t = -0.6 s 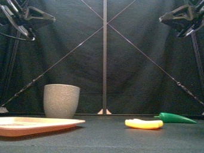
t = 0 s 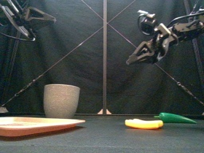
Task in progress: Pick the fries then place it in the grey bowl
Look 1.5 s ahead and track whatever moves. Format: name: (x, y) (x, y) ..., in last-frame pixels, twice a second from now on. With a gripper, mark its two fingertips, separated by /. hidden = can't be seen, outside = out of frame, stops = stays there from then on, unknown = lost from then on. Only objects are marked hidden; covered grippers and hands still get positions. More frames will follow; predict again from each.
right gripper: (127, 63)/(128, 64) (118, 76)/(121, 85) (151, 82)/(154, 93) (154, 98)/(161, 104)

